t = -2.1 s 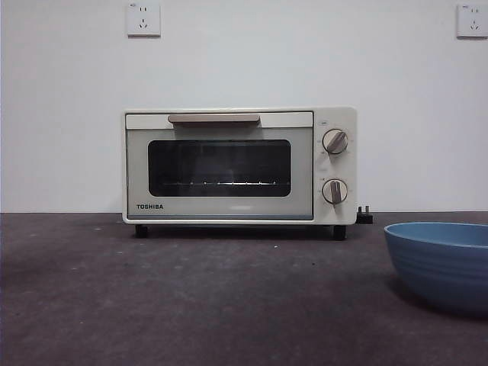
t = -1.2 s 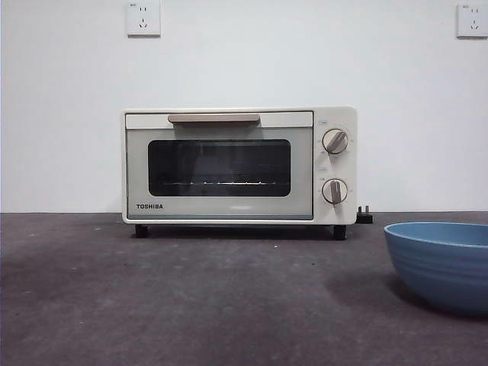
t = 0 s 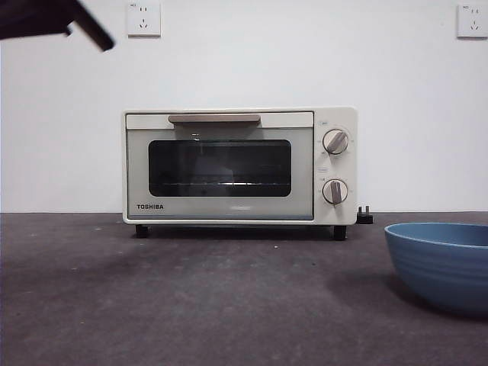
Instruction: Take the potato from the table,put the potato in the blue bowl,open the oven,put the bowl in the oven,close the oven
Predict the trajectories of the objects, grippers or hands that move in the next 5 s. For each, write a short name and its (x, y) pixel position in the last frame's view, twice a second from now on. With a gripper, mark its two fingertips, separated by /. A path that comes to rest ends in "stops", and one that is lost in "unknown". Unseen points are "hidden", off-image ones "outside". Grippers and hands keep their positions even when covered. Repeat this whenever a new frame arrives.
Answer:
brown potato: hidden hidden hidden hidden (53, 59) (220, 27) (484, 8) (459, 121) (455, 198) (459, 247) (457, 250)
left gripper: outside outside outside outside outside outside outside outside outside (34, 12)/(41, 8) (82, 33)/(88, 29)
right gripper: (0, 15)/(0, 40) (0, 144)/(0, 176) (0, 236)/(0, 265) (0, 203)/(8, 229) (37, 51)/(77, 90) (183, 40)/(236, 53) outside (444, 137)/(475, 131) (429, 209)/(459, 203) (425, 241)/(449, 234) (424, 151)/(434, 143)

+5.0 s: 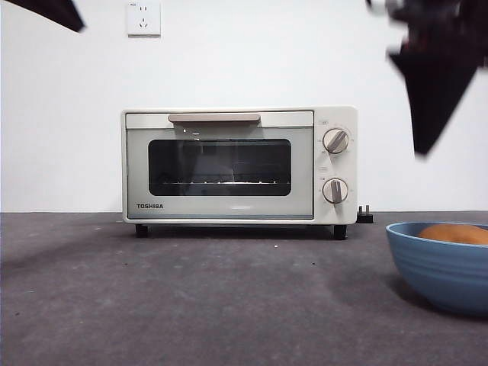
oven door with window and handle: (220, 165) (220, 165) (219, 166) (217, 167) (214, 172) (209, 191) (207, 211) (207, 224) stops
left gripper: (79, 30)/(84, 27) (165, 95)/(169, 91) (192, 109)/(196, 105) (198, 118)/(202, 114) (207, 138)/(212, 133) (181, 184)/(186, 177) (161, 223)/(166, 218) (127, 187)/(133, 182) (58, 80)/(68, 74) (23, 69)/(35, 62) (18, 67)/(30, 60)
right gripper: (421, 157)/(432, 149) (483, 13)/(486, 11) outside outside outside outside outside outside outside outside outside

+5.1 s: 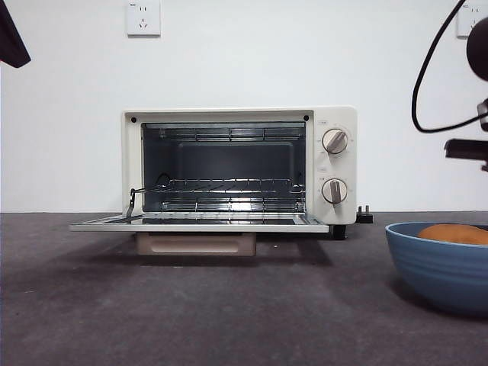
brown potato: (457, 250) (389, 216) hidden (235, 145) (252, 156) (254, 153) hidden hidden hidden hidden hidden
blue bowl: (461, 267) (395, 228) (268, 143) (232, 151) (246, 164) (249, 161) (248, 166) stops
left gripper: (18, 67)/(30, 60) (16, 68)/(29, 61) (2, 72)/(14, 65) (2, 72)/(14, 66) (0, 74)/(7, 69) (0, 74)/(5, 69) outside outside outside (13, 63)/(24, 56) (34, 102)/(45, 96)
right gripper: outside (456, 227)/(462, 236) (309, 147)/(312, 153) (265, 155)/(269, 159) (275, 165)/(279, 169) (276, 163)/(280, 167) (270, 159)/(282, 165) (271, 136)/(288, 142) (275, 103)/(295, 108) outside outside

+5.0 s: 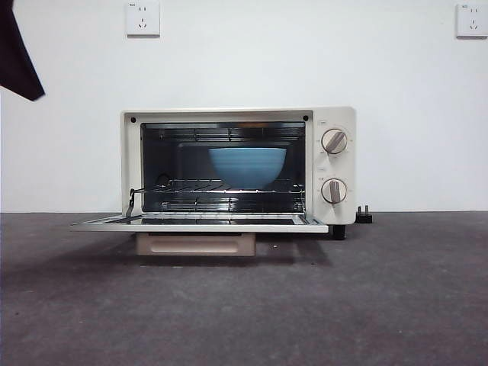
oven door with window and handle: (207, 224) (207, 224) (207, 224) (207, 224) (208, 219) (211, 194) (216, 169) (219, 166) stops
left gripper: (34, 100)/(44, 94) (51, 156)/(58, 150) (47, 231)/(55, 225) (61, 248)/(67, 243) (77, 241)/(83, 236) (98, 201)/(103, 198) (117, 139)/(121, 138) (123, 87)/(128, 88) outside outside outside

